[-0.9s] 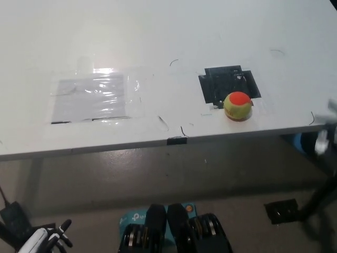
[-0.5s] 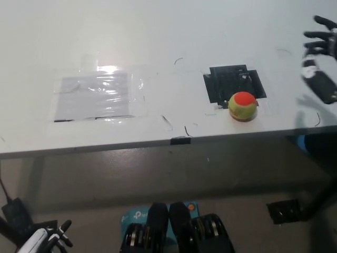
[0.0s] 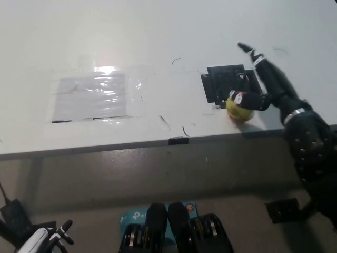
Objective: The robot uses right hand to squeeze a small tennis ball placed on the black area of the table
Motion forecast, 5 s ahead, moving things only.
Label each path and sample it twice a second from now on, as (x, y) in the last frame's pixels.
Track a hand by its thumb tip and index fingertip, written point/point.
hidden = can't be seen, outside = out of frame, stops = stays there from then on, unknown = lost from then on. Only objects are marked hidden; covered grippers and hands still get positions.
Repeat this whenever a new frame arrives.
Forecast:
yellow and orange tennis ball: (240, 105) (240, 105) (230, 102) (229, 101) (255, 73) (291, 47) (280, 86) (285, 89) (276, 88) (239, 74) (240, 98)
left robot hand: (71, 221)/(72, 243) (72, 220)/(74, 241) (75, 221)/(76, 242) (77, 223)/(77, 246) (73, 232)/(76, 250) (69, 237)/(73, 252) (69, 236)/(73, 252) (69, 236)/(73, 252) (69, 236)/(73, 252) (72, 232)/(74, 247) (73, 231)/(75, 248)
right robot hand: (231, 94)/(239, 44) (226, 114)/(241, 77) (218, 111)/(235, 84) (218, 109)/(231, 85) (240, 79)/(251, 56) (272, 49)/(284, 26) (260, 94)/(274, 63) (264, 86)/(280, 65) (256, 97)/(269, 65) (230, 87)/(229, 61) (232, 109)/(237, 77)

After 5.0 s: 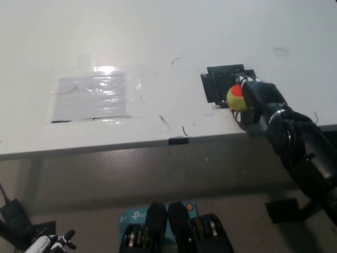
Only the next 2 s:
yellow and orange tennis ball: (240, 98) (238, 101) (235, 94) (237, 91) (238, 91)
right robot hand: (232, 109)/(237, 77) (231, 114)/(233, 80) (233, 120)/(235, 75) (239, 125)/(238, 75) (238, 114)/(244, 58)

